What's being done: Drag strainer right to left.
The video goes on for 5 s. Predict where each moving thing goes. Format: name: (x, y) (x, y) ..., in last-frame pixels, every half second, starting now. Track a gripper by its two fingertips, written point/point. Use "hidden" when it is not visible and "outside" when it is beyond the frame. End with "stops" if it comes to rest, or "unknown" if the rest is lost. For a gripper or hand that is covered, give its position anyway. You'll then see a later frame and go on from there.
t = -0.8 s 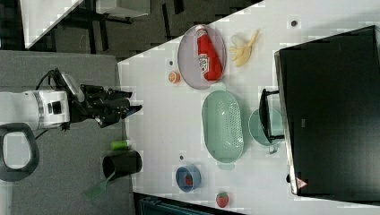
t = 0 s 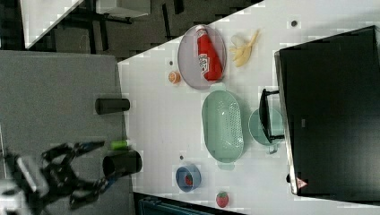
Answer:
green oval strainer: (223, 127) (223, 127) (223, 127) (223, 129) (223, 132) (217, 131) (207, 130) (197, 129) (186, 130) (177, 131) (169, 132)
robot gripper: (105, 143)/(116, 176) (164, 131)/(172, 160) (211, 123)/(216, 146) (217, 122)/(222, 144) (224, 121)/(227, 142) (218, 119)/(221, 140) (206, 117)/(209, 139) (194, 118)/(197, 139) (183, 120)/(186, 141) (174, 120)/(176, 140) (166, 121)/(169, 141)

